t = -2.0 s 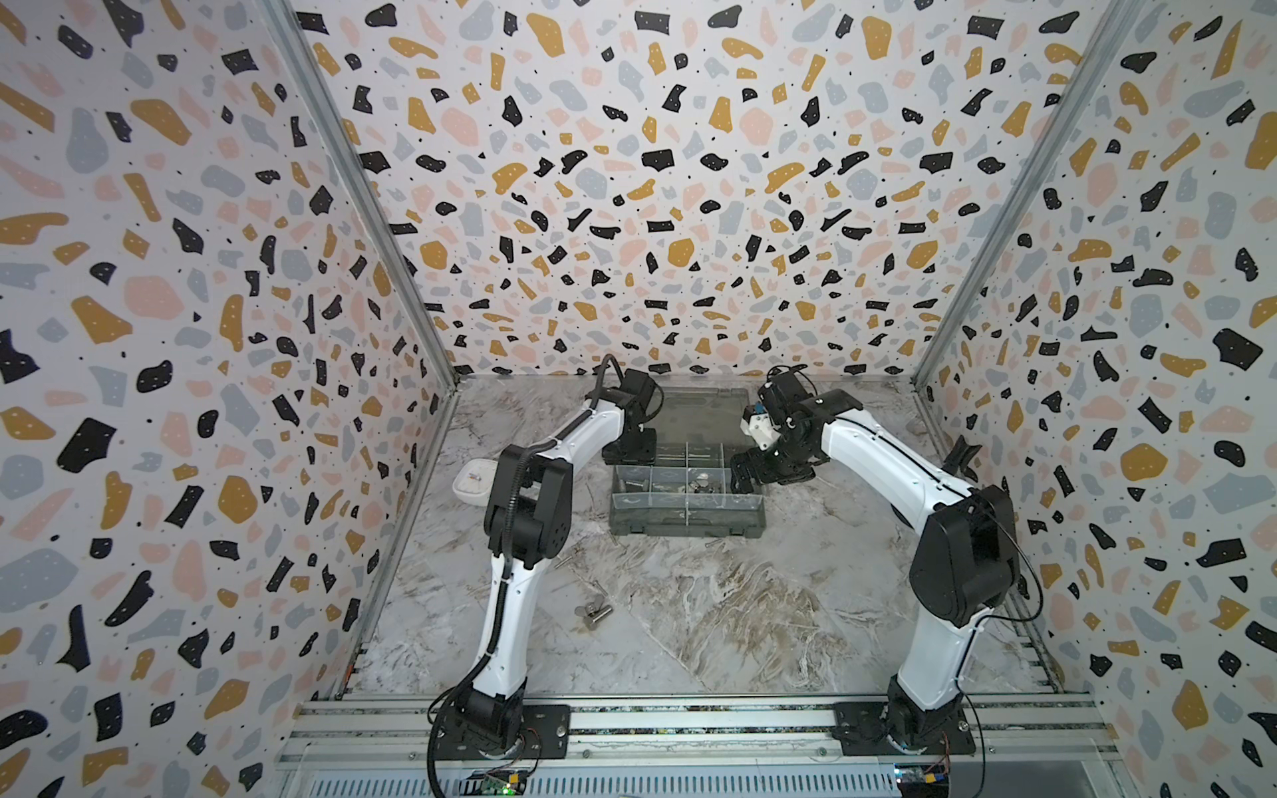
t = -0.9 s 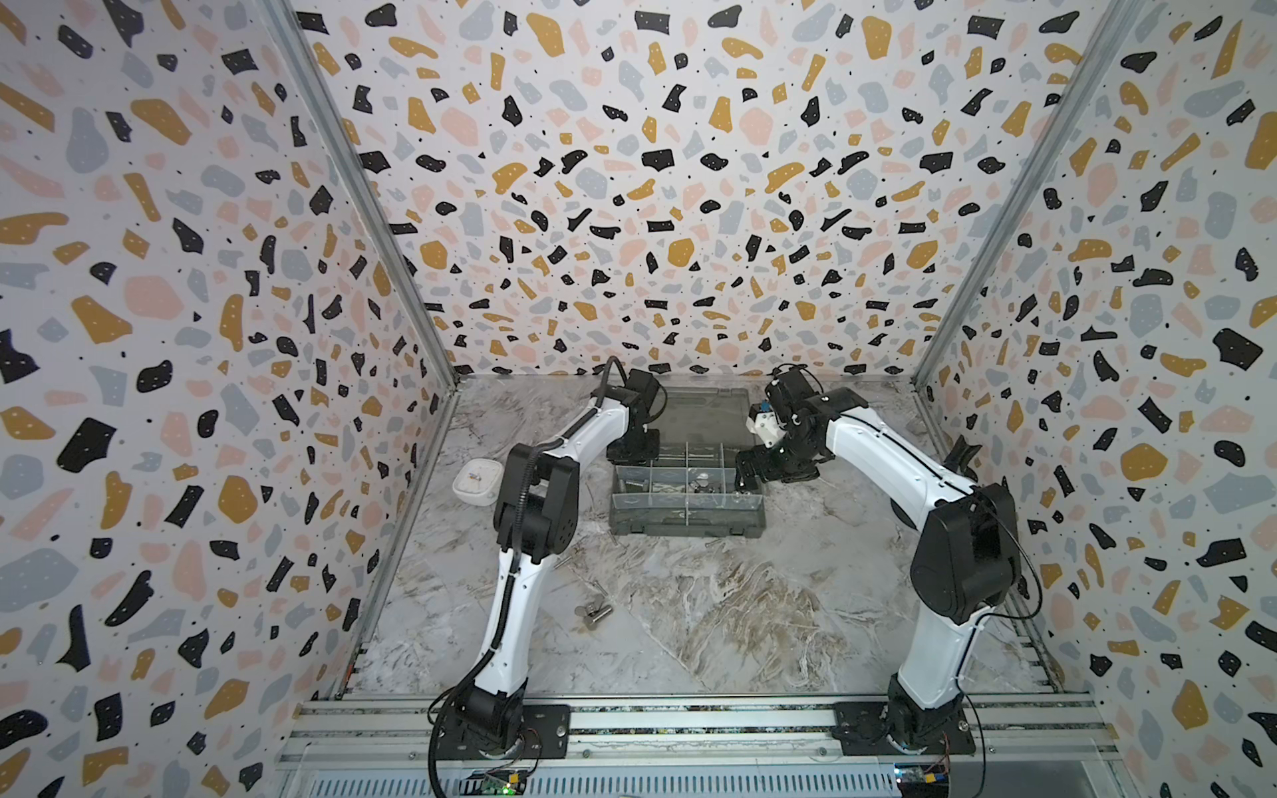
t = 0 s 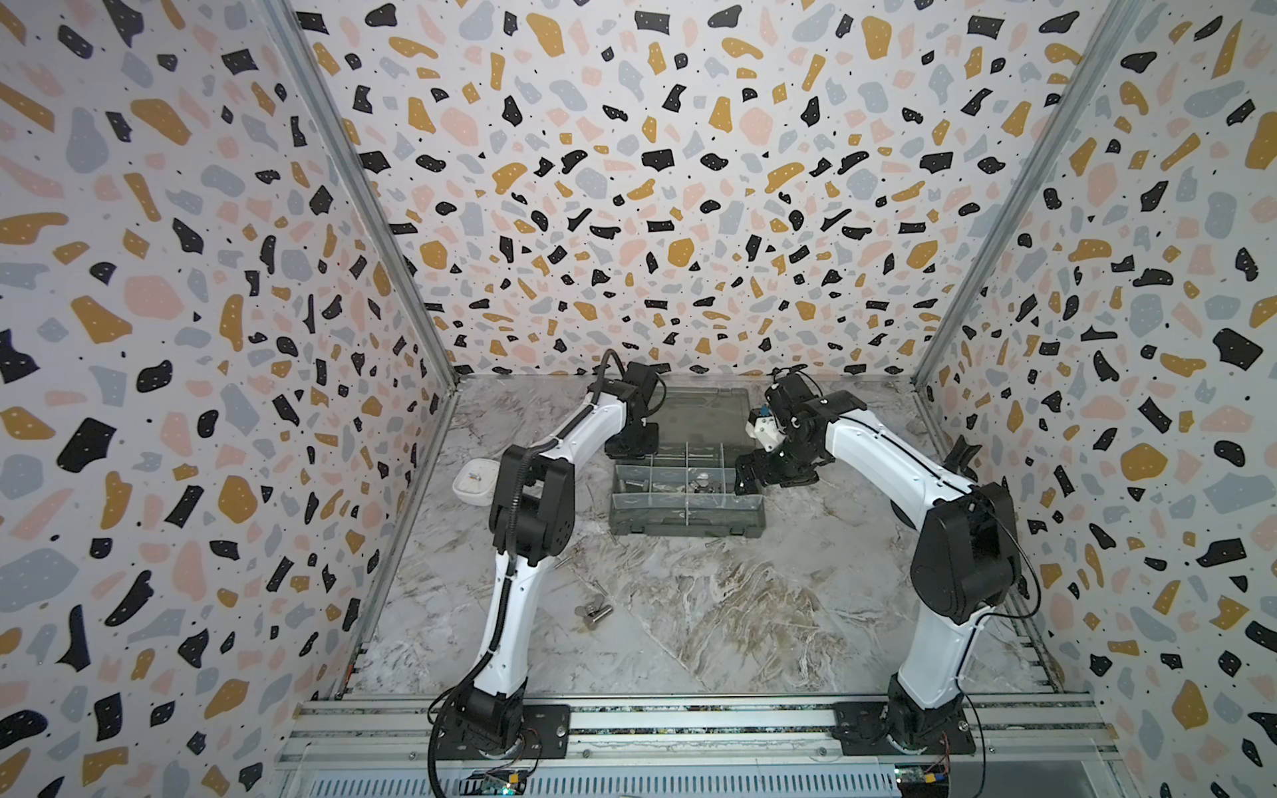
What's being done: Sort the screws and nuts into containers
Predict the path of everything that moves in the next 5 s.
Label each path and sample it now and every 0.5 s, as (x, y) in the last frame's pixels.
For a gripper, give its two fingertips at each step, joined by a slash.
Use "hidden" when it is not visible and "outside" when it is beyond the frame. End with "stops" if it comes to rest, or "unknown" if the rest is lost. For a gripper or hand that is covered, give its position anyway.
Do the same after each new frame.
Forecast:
left gripper: (629, 459)/(638, 459) (620, 443)/(632, 443) (623, 485)/(635, 485) (625, 489)/(635, 489) (631, 477)/(642, 477) (595, 529)/(609, 529) (571, 605)/(587, 605) (575, 620)/(591, 622) (583, 622)/(599, 624) (591, 620)/(605, 624) (597, 614)/(607, 616)
right gripper: (738, 485)/(750, 493) (738, 489)/(750, 499) (732, 513)/(744, 521) (742, 525)/(756, 535) (744, 525)/(758, 535) (736, 531)/(750, 541) (723, 544)/(737, 554) (726, 557)/(740, 567) (730, 563)/(744, 571) stops

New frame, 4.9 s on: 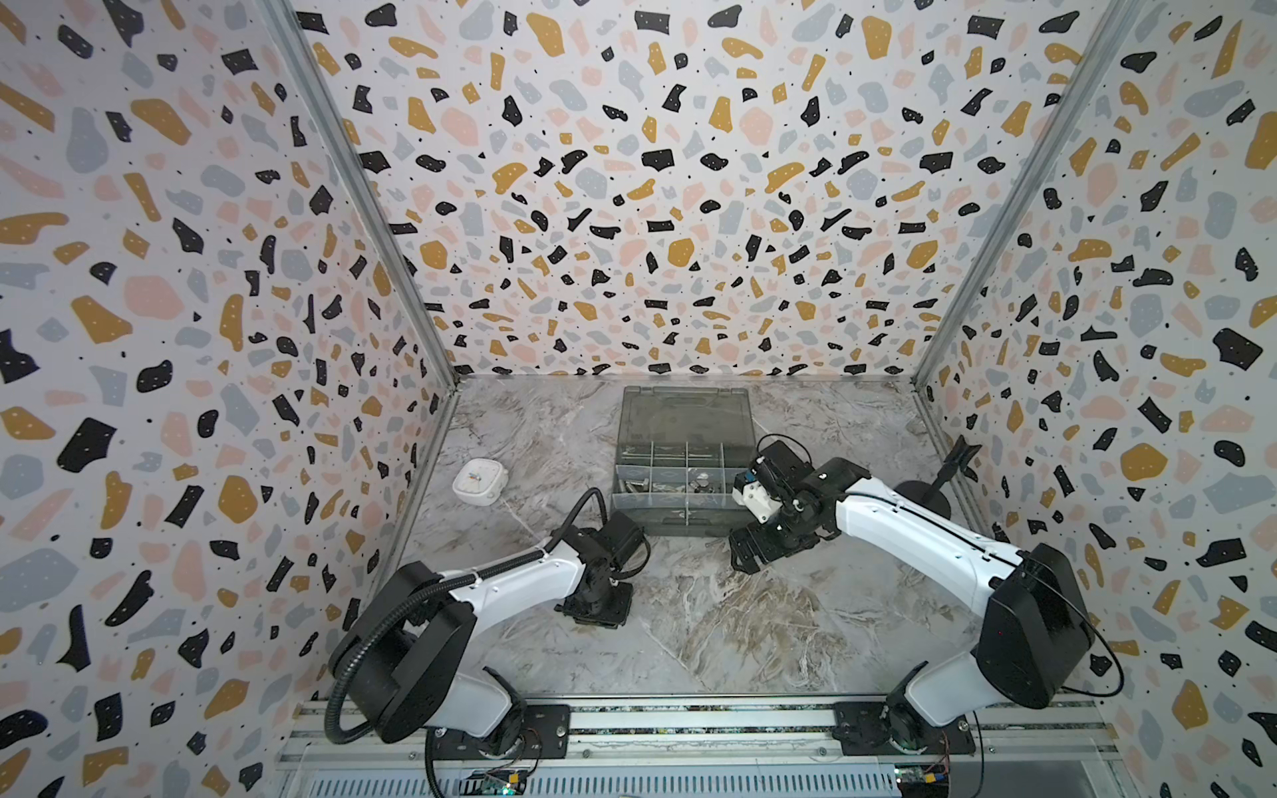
left gripper: (595, 618)/(605, 620) (607, 595)/(617, 597) (632, 541)/(642, 543) (623, 501)/(633, 503) (619, 483)/(630, 485) (607, 499)/(620, 501) (578, 534)/(592, 535) (566, 553)/(580, 553) (557, 563)/(571, 563) stops
right gripper: (734, 563)/(748, 573) (738, 561)/(752, 569) (746, 543)/(760, 553) (746, 529)/(759, 539) (746, 521)/(759, 531) (739, 522)/(753, 532) (725, 527)/(739, 537) stops

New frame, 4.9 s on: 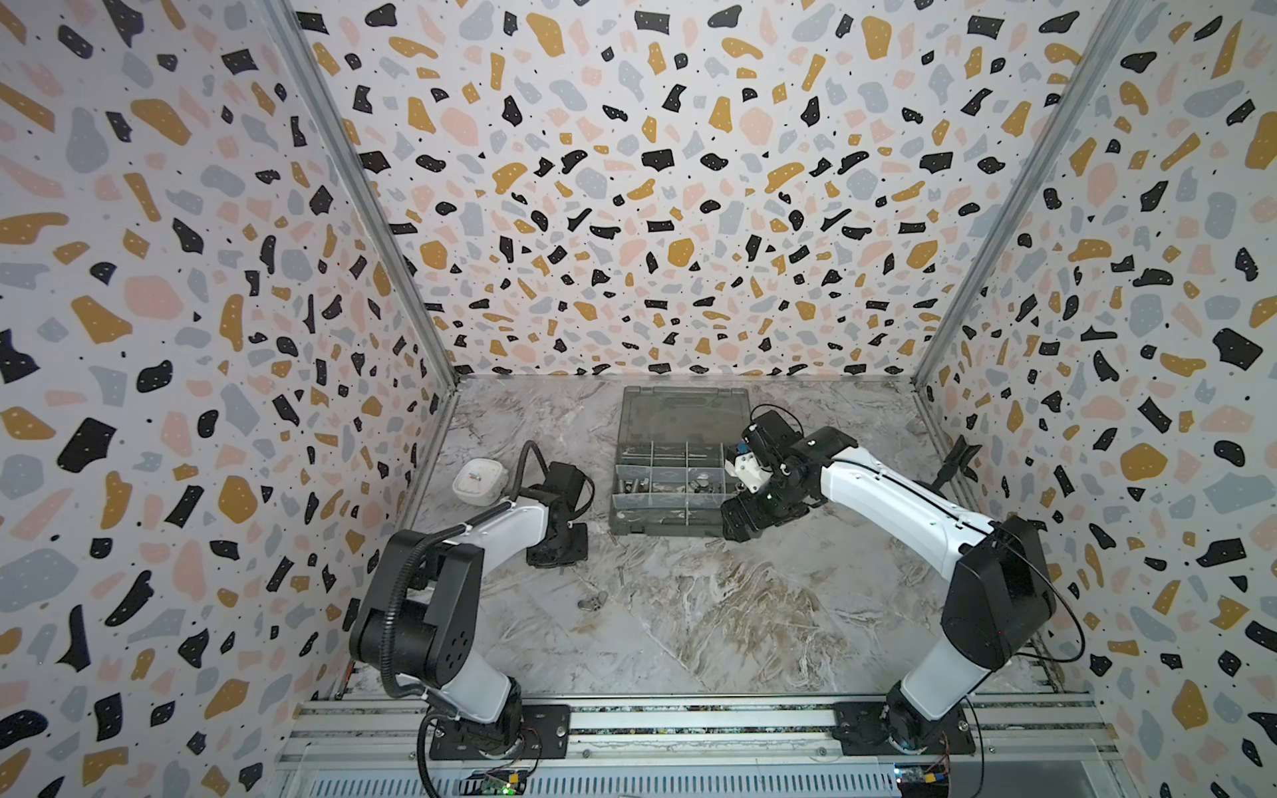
left gripper: (557, 563)/(565, 563) (558, 554)/(566, 554) (571, 527)/(579, 527) (615, 484)/(623, 484) (651, 475)/(659, 475) (655, 476)/(665, 476) (628, 486)/(642, 486) (591, 521)/(605, 520) (588, 525)/(602, 524) (595, 527)/(608, 526) (598, 529)/(609, 527)
right gripper: (726, 531)/(740, 541) (726, 531)/(740, 541) (729, 530)/(743, 540) (739, 530)/(753, 540) (753, 529)/(767, 538) (750, 518)/(764, 527) (729, 506)/(743, 516) (708, 505)/(720, 513) (707, 506)/(720, 516) stops

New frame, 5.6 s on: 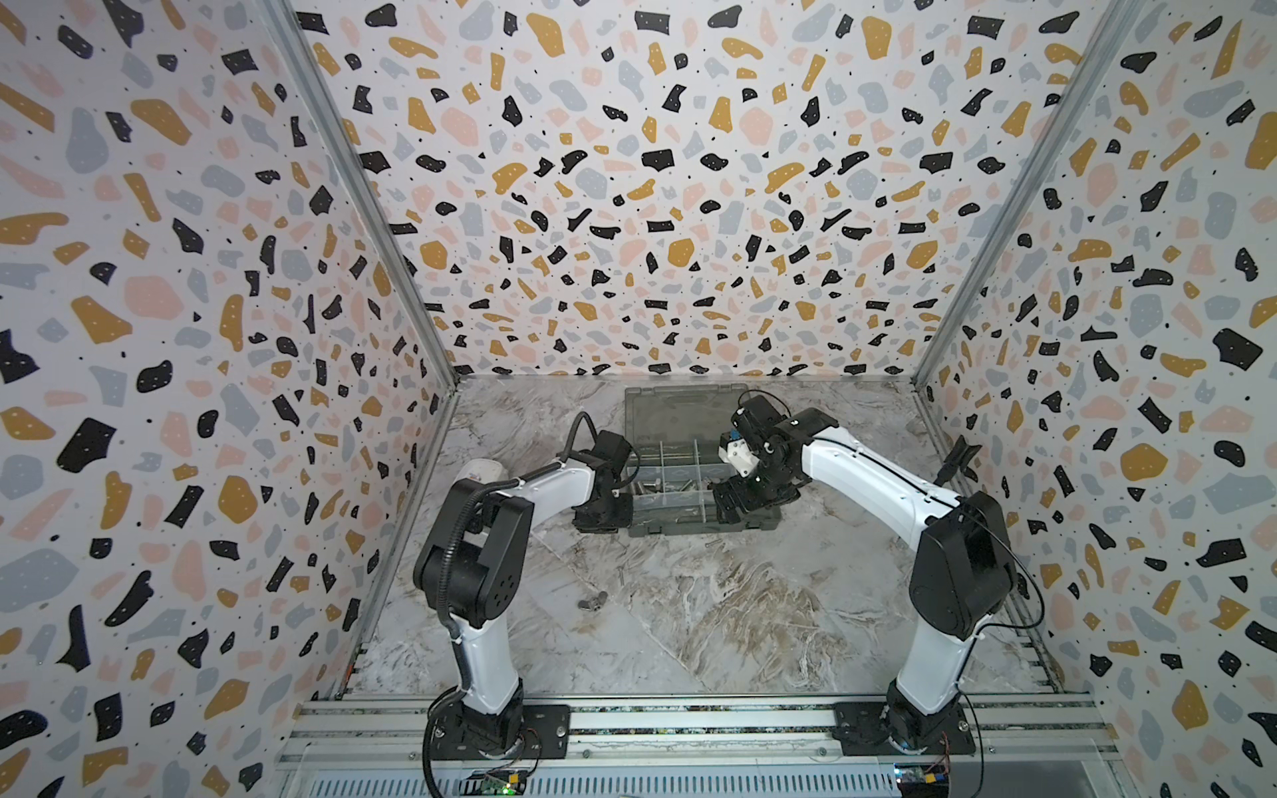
left gripper: (601, 529)/(609, 529) (608, 499)/(616, 499) (625, 484)/(633, 484) (648, 480)/(658, 480) (648, 497)/(658, 497) (611, 548)/(624, 548) (593, 578)/(607, 578) (599, 573)/(609, 573) (610, 552)/(618, 552) (637, 491)/(645, 491) (658, 471)/(666, 471)
right gripper: (718, 513)/(732, 521) (718, 511)/(732, 519) (726, 513)/(740, 521) (739, 518)/(753, 526) (741, 526)/(755, 534) (727, 540)/(741, 548) (725, 551)/(739, 561) (731, 553)/(745, 563) (735, 553)/(749, 563) (742, 545)/(756, 555) (751, 536)/(765, 546)

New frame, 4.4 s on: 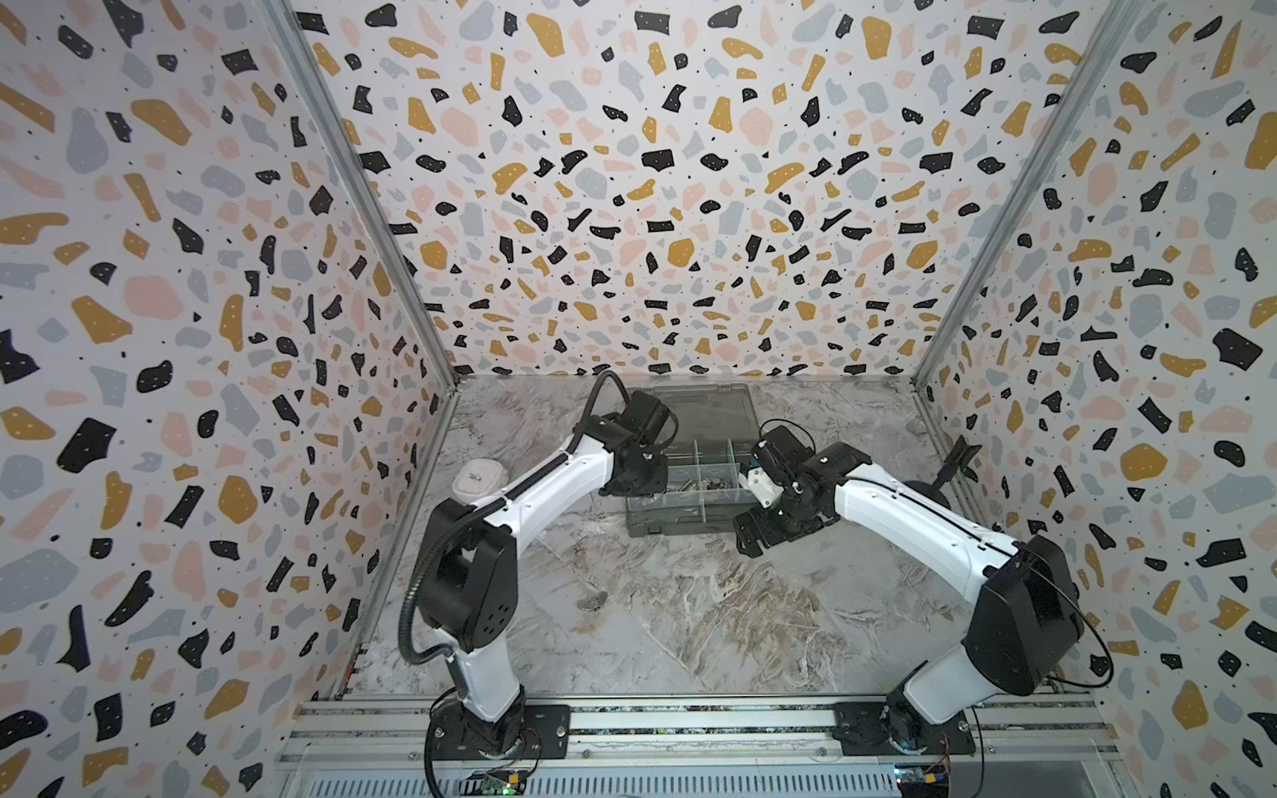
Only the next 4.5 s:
left gripper: (632, 495)/(641, 495) (653, 475)/(661, 475) (656, 470)/(666, 470) (651, 473)/(663, 473) (621, 476)/(625, 490) (604, 471)/(604, 492) stops
right gripper: (740, 547)/(754, 557) (749, 538)/(763, 548) (750, 535)/(764, 545) (746, 537)/(760, 547) (716, 552)/(730, 560) (700, 551)/(712, 558) (695, 546)/(707, 552) (693, 542)/(705, 548) (690, 536)/(702, 543) (688, 529)/(700, 537)

